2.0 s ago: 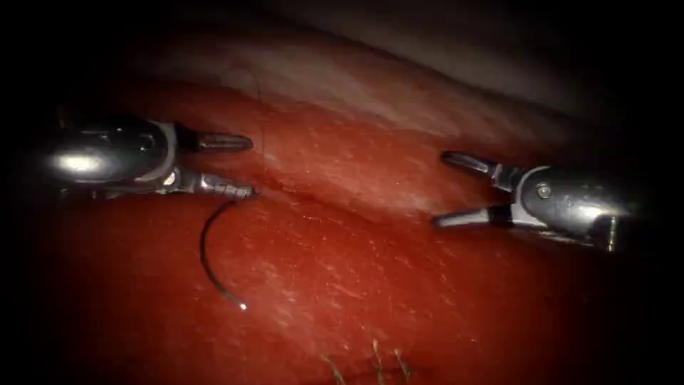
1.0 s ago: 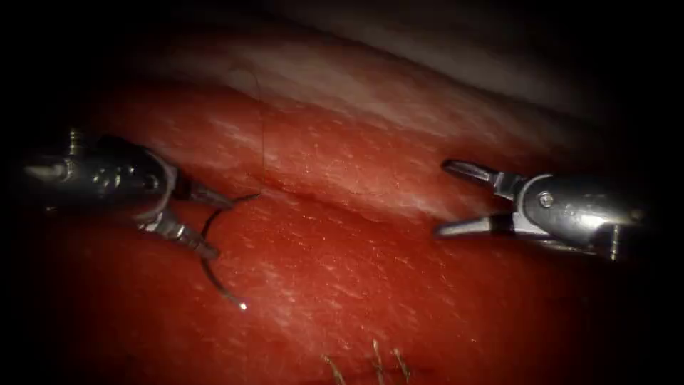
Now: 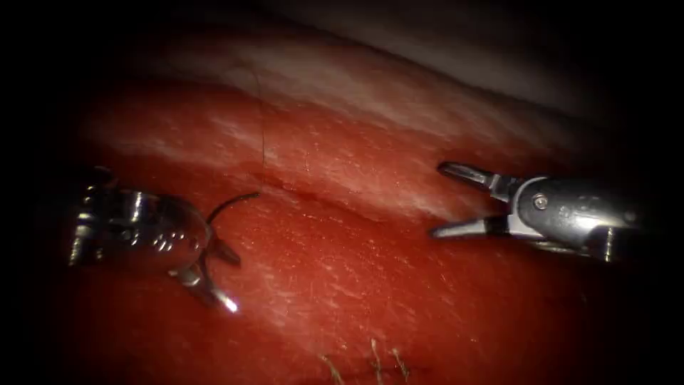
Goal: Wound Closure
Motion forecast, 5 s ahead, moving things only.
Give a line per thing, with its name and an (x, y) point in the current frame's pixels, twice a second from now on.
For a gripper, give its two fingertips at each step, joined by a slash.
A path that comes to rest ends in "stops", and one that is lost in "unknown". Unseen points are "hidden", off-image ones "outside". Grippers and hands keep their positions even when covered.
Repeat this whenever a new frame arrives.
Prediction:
curved suture needle: (216, 245) (230, 203) (247, 177) (279, 219) (292, 237) (293, 239) (293, 240) (293, 242) (305, 229) (336, 199) (341, 128)
left gripper: (240, 263)/(236, 310) (262, 244)/(256, 274) (282, 238)/(274, 254) (298, 282)/(288, 298) (304, 305)/(292, 320) (305, 309)/(292, 324) (304, 311)/(292, 326) (312, 299)/(293, 331) (315, 276)/(283, 338) (283, 271)/(249, 338) (260, 168)/(256, 190)
right gripper: (437, 167)/(431, 233) (426, 158)/(412, 220) (406, 153)/(387, 210) (345, 161)/(333, 211) (314, 167)/(305, 213) (291, 181)/(285, 217) (273, 190)/(271, 213) (270, 194)/(270, 207) (287, 177)/(286, 191) (325, 136)/(323, 149) (333, 64)/(328, 80)

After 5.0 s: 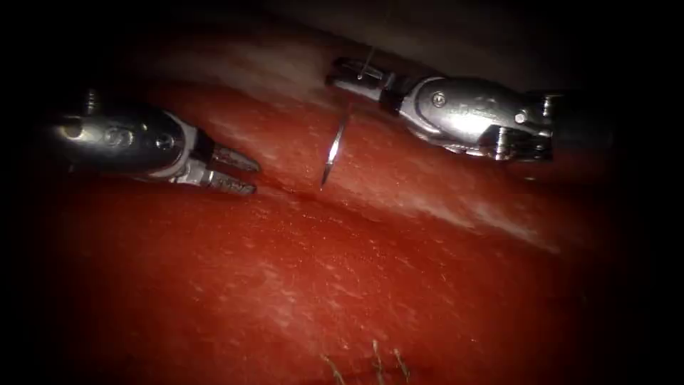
curved suture needle: (341, 128) (336, 108) (320, 116) (304, 125) (301, 130) (291, 153) (280, 178) (277, 183) (275, 183) (276, 185) (282, 165)
left gripper: (260, 168)/(256, 190) (299, 206)/(297, 224) (291, 214)/(289, 229) (284, 221)/(282, 234) (280, 222)/(277, 235) (277, 221)/(275, 234) (274, 220)/(272, 232) (273, 220)/(271, 232) (270, 219)/(268, 231) stops
right gripper: (333, 64)/(328, 80) (325, 50)/(316, 71) (304, 63)/(297, 83) (283, 76)/(277, 95) (277, 82)/(272, 101) (270, 109)/(266, 127) (262, 137)/(260, 155) (260, 147)/(256, 164) (258, 152)/(254, 170) (260, 157)/(256, 174) (265, 132)/(261, 150)

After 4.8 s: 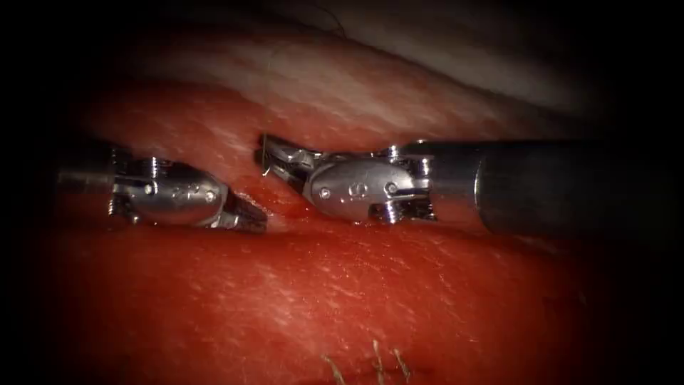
curved suture needle: (276, 171) (291, 155) (309, 141) (309, 135) (309, 129) (308, 128) (306, 131) (296, 142) (284, 163) (286, 169) (292, 170)
right gripper: (260, 138)/(255, 155) (274, 124)/(269, 142) (293, 110)/(286, 128) (298, 94)/(290, 109) (302, 80)/(293, 93) (300, 78)/(292, 90) (299, 79)/(290, 90) (282, 95)/(274, 104) (261, 123)/(255, 133) (262, 118)/(250, 140) (268, 106)/(249, 142)

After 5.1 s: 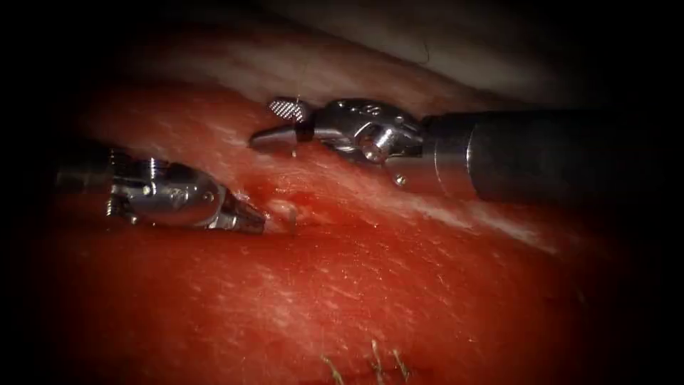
curved suture needle: (293, 170) (296, 171) (298, 174) (299, 187) (299, 195) (299, 187) (298, 192) (296, 174) (294, 156) (297, 144) (317, 156)
left gripper: (265, 218)/(263, 231) (264, 218)/(262, 230) (264, 218)/(262, 230) (265, 219)/(263, 231) (265, 218)/(263, 231) (309, 221)/(303, 261) (309, 232)/(305, 252) (298, 209)/(294, 229) (287, 185)/(284, 207) (282, 171)/(280, 192) (305, 190)/(304, 210)
right gripper: (269, 104)/(249, 142) (275, 107)/(263, 130) (281, 114)/(276, 125) (283, 137)/(280, 147) (280, 158)/(277, 167) (337, 133)/(324, 169) (351, 138)/(336, 173) (349, 141)/(334, 179) (348, 145)/(333, 184) (343, 148)/(330, 186) (323, 151)/(315, 172)

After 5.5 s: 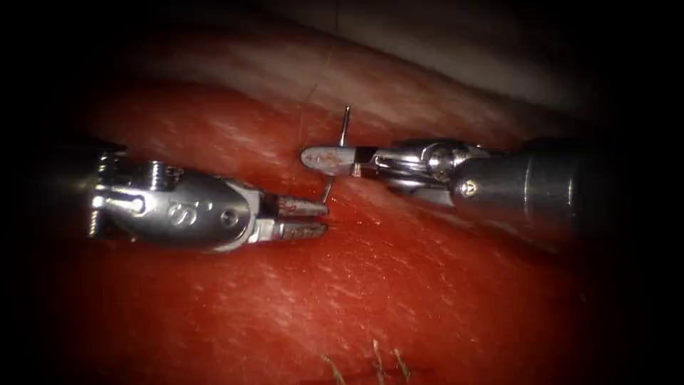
curved suture needle: (337, 168) (344, 171) (340, 167) (335, 182) (335, 181) (332, 178) (316, 166) (307, 166) (297, 177) (292, 185) (288, 192)
left gripper: (328, 210)/(327, 229) (335, 200)/(341, 264) (228, 205)/(220, 271) (277, 188)/(273, 198) (290, 196)/(285, 205) (298, 203)/(291, 212) (288, 212)/(281, 219) (277, 214)/(271, 221) (268, 258)/(263, 274) (264, 273)/(259, 293) (261, 277)/(257, 299)
right gripper: (302, 154)/(301, 159) (315, 148)/(314, 153) (313, 139)/(312, 144) (309, 137)/(303, 149) (309, 133)/(304, 144) (308, 127)/(303, 138) (300, 108)/(293, 120) (292, 104)/(283, 117) (280, 112)/(272, 125) (274, 121)/(265, 135) (269, 130)/(260, 145)

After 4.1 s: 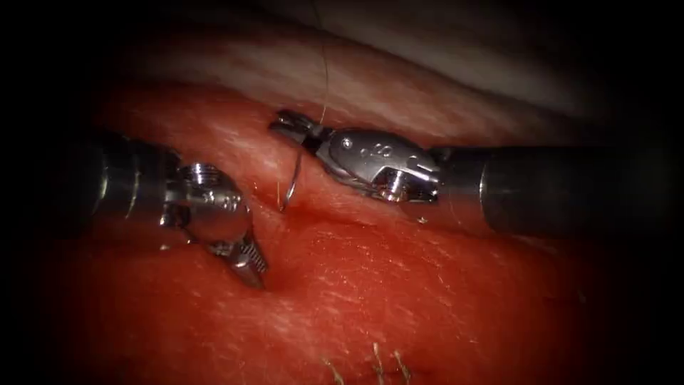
curved suture needle: (295, 180) (291, 186) (287, 193) (287, 195) (285, 193) (280, 194) (273, 199) (267, 204) (264, 212) (278, 200) (288, 192)
left gripper: (266, 269)/(262, 288) (263, 274)/(259, 294) (260, 278)/(256, 300) (259, 279)/(255, 302) (255, 281)/(251, 302) (251, 281)/(246, 301) (249, 279)/(245, 299) (247, 277)/(244, 298) (244, 271)/(238, 291) (238, 232)/(230, 260) (256, 208)/(244, 245)
right gripper: (278, 113)/(269, 127) (273, 123)/(264, 137) (268, 132)/(259, 147) (272, 137)/(263, 151) (272, 137)/(264, 150) (265, 142)/(258, 153) (255, 156)/(250, 165) (245, 169)/(242, 177) (246, 171)/(233, 189) (313, 161)/(289, 190) (361, 156)/(336, 187)

